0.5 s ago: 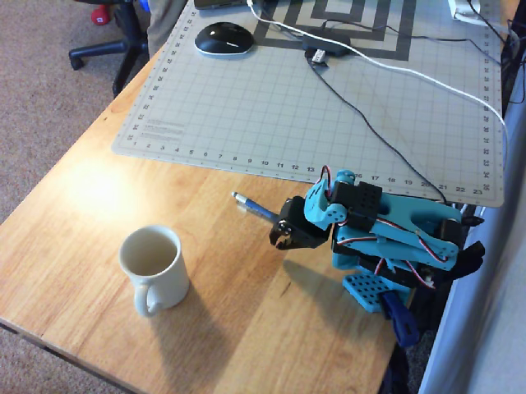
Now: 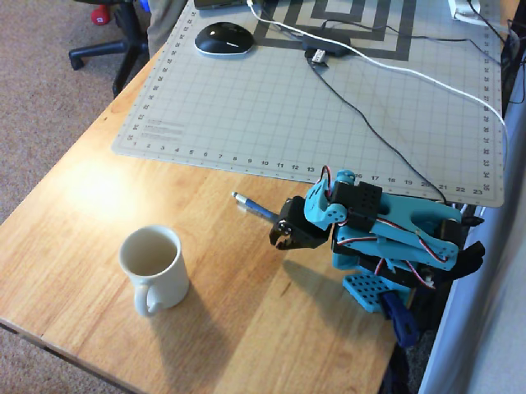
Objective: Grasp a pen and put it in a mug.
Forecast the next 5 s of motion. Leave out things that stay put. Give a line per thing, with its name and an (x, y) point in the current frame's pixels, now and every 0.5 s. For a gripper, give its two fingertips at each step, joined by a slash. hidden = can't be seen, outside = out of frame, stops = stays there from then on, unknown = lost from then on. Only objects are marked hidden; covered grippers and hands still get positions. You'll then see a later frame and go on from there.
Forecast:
blue and black pen: (270, 215) (270, 215) (270, 215) (270, 215) (270, 215) (265, 218) (223, 174) (164, 176) (146, 220) (143, 247) (140, 259)
black robot gripper: (279, 248)/(274, 242) (267, 236)/(265, 227) (255, 224)/(256, 211) (247, 220)/(249, 205) (261, 222)/(264, 209) (261, 222)/(263, 215) (216, 177)/(219, 172) (159, 182)/(165, 172) (141, 225)/(145, 214) (143, 242)/(145, 217) (175, 220)/(176, 194)

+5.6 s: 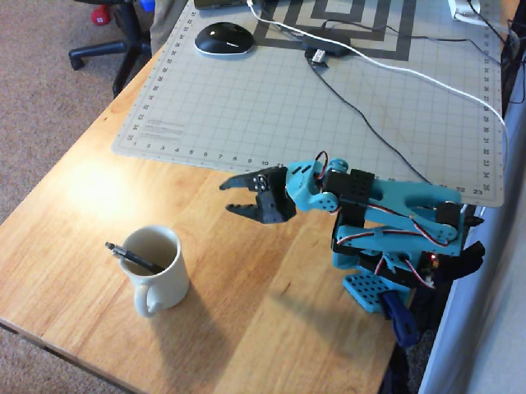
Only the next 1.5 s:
black robot gripper: (226, 208)/(219, 187) (261, 221)/(256, 216) (275, 231)/(270, 226) (286, 240)/(280, 235)

